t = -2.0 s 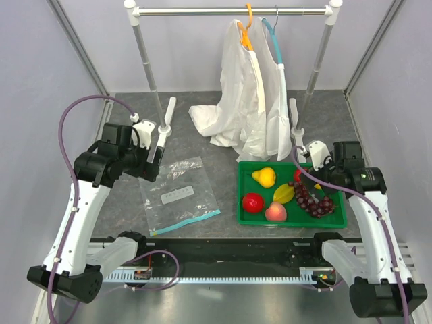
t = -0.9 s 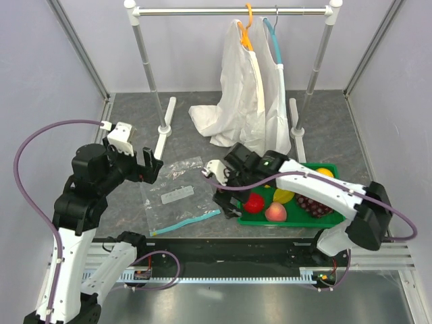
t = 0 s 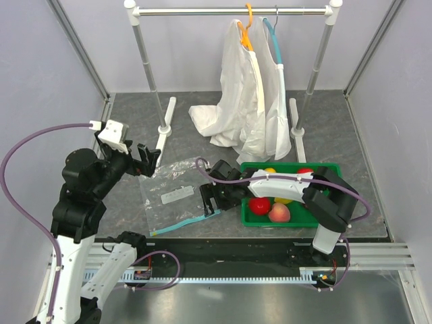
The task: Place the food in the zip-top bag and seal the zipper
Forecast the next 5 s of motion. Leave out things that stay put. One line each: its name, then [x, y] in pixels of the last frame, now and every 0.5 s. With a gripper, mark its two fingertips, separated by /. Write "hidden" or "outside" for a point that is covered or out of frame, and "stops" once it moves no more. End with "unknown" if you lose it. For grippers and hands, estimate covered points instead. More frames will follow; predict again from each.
clear zip-top bag with blue zipper: [178, 196] [173, 194] [171, 194] [171, 194] [171, 194] [169, 185] [172, 185] [174, 187] [174, 186] [175, 185] [177, 178]
robot's left gripper: [134, 140]/[160, 149] [141, 144]/[165, 151] [156, 162]/[173, 179] [156, 168]/[171, 187] [157, 167]/[172, 186] [163, 179]/[173, 198] [165, 188]/[173, 206] [174, 191]/[179, 208] [174, 193]/[179, 206] [178, 194]/[178, 194] [180, 176]/[180, 176]
robot's right gripper: [206, 215]/[224, 209] [211, 209]/[214, 209] [208, 193]/[213, 195] [206, 209]/[214, 211] [205, 211]/[206, 212] [202, 188]/[202, 188] [201, 188]/[201, 188] [202, 190]/[202, 190] [202, 191]/[202, 191] [201, 190]/[201, 190] [198, 178]/[211, 185]

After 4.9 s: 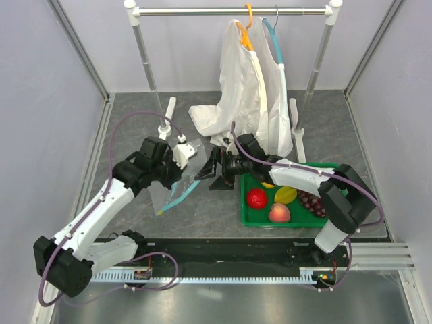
clear zip-top bag with blue zipper: [177, 177] [177, 180] [178, 183] [182, 183] [184, 181] [185, 178] [183, 173] [181, 190] [183, 194] [176, 194] [171, 192]
robot's left gripper: [180, 178]/[180, 178] [183, 174]/[183, 174] [186, 172]/[186, 172] [173, 167]/[182, 170] [183, 171]/[191, 175] [189, 175]/[190, 175] [158, 167]/[158, 167] [159, 180]/[159, 180] [166, 186]/[166, 186] [170, 185]/[170, 185] [171, 185]/[171, 185]
robot's right gripper: [197, 179]/[209, 188] [201, 177]/[213, 177] [190, 179]/[192, 178] [197, 180]/[197, 180] [192, 176]/[192, 176] [191, 176]/[191, 176] [212, 177]/[212, 177] [214, 189]/[214, 188] [214, 194]/[226, 181] [231, 190]/[240, 167] [260, 211]/[261, 188]

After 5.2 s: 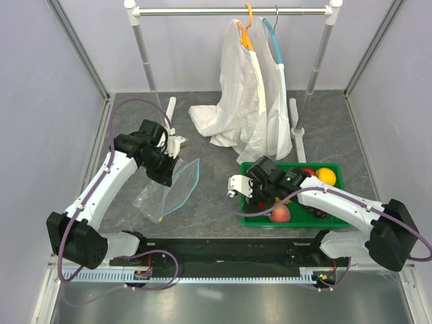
clear zip-top bag with blue zipper: [169, 191] [170, 191] [175, 189] [177, 191] [177, 194] [185, 193] [190, 191] stops
red apple: [257, 198] hidden [227, 177] [198, 173] [205, 186] [186, 188] stops
yellow pear: hidden hidden [266, 178] [266, 178] [266, 178] [266, 178] hidden hidden hidden [265, 182] [254, 184]
robot's left gripper: [171, 185]/[171, 185] [174, 186]/[174, 186] [185, 182]/[185, 182] [188, 179]/[188, 179] stops
robot's right gripper: [258, 210]/[258, 187] [259, 208]/[259, 195] [227, 183]/[232, 166] [198, 183]/[205, 169] [208, 196]/[215, 178] [221, 194]/[222, 170] [262, 212]/[265, 188] [268, 196]/[272, 173] [271, 192]/[273, 171] [266, 195]/[268, 174] [262, 194]/[264, 177]

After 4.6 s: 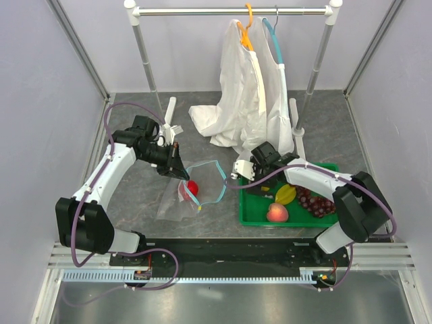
yellow pear: [265, 182] [252, 184] [234, 184] [208, 179] [204, 187] stops
pink peach: [277, 213] [277, 213] [277, 213] [277, 213] [277, 213] [277, 213] [274, 213] [258, 212] [254, 208] [260, 203] [249, 199]
robot's right gripper: [264, 193]/[266, 172] [262, 196]/[264, 179] [236, 193]/[239, 172] [212, 194]/[216, 173] [250, 213]/[252, 189] [278, 222]/[279, 203] [278, 224]/[279, 206] [277, 223]/[279, 206] [259, 202]/[262, 183] [256, 211]/[259, 191] [256, 209]/[259, 193]

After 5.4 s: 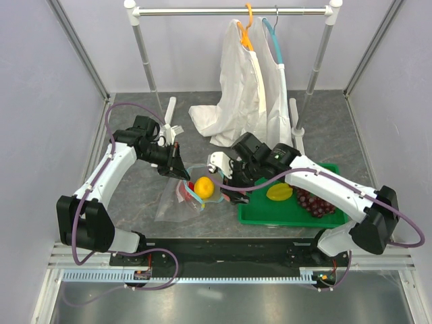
red apple: [186, 190] [186, 190] [185, 190] [184, 190] [184, 190] [184, 190] [184, 190] [180, 189] [175, 187] [171, 186] [170, 186]
yellow pear: [204, 188] [203, 188] [201, 187] [200, 187] [200, 187] [200, 187] [200, 187] [197, 186] [194, 185] [191, 184] [189, 182]
pink peach: [233, 193] hidden [215, 184] [215, 184] [215, 184] [215, 184] [215, 184] [212, 183] [209, 181] [205, 179] [203, 176]
yellow starfruit: [280, 192] [280, 192] [280, 192] hidden hidden hidden [209, 164] [198, 177] [186, 190] [175, 203] [174, 203]
robot's left gripper: [190, 179]/[190, 179] [190, 178]/[190, 178] [188, 176]/[188, 176] [188, 176]/[188, 176] [188, 176]/[188, 176] [188, 176]/[188, 176] [188, 175]/[188, 175] [186, 171]/[186, 171] [185, 169]/[185, 169] [184, 169]/[184, 169] [181, 168]/[181, 168]
robot's right gripper: [232, 201]/[234, 183] [204, 189]/[209, 168] [237, 192]/[242, 169] [278, 207]/[280, 185] [277, 199]/[277, 187] [245, 183]/[248, 169] [204, 165]/[212, 157] [192, 171]/[203, 164] [224, 167]/[231, 164] [222, 189]/[229, 186] [218, 185]/[225, 182]

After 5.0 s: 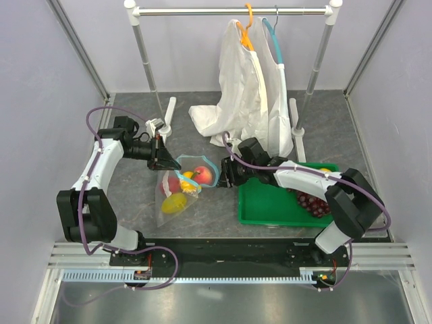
clear zip-top bag with blue zipper: [184, 188] [186, 184] [190, 179] [193, 174] [193, 170] [200, 176] [207, 173] stops
red apple: [170, 186] [177, 183] [185, 179] [193, 176] [194, 176] [194, 179] [198, 177] stops
yellow pear: [189, 182] [193, 179] [198, 175] [203, 171] [203, 170] [208, 171] [211, 171] stops
pink peach: [203, 176] [201, 178] [199, 181] [197, 183] [195, 192] [194, 193] [194, 188] stops
yellow starfruit: [174, 203] [181, 201] [188, 198] [196, 194] [196, 200] [206, 196] stops
bunch of dark red grapes: [314, 201] [314, 201] [314, 201] [314, 201] [314, 201] [314, 201] [314, 201] [314, 201] [311, 200] [306, 198] [301, 196]
robot's left gripper: [181, 168]/[181, 168] [181, 169]/[181, 169] [180, 171]/[180, 171] [170, 165]/[170, 165] [171, 161]/[171, 161] [175, 174]/[175, 174] [183, 169]/[183, 169] [188, 170]/[188, 170] stops
robot's right gripper: [217, 185]/[225, 183] [217, 180]/[225, 179] [216, 181]/[216, 181] [217, 171]/[217, 171] [214, 164]/[214, 164] [225, 168]/[225, 168] [240, 172]/[251, 155] [280, 195]/[290, 171] [301, 209]/[313, 189] [304, 213]/[314, 197] [300, 202]/[300, 202]

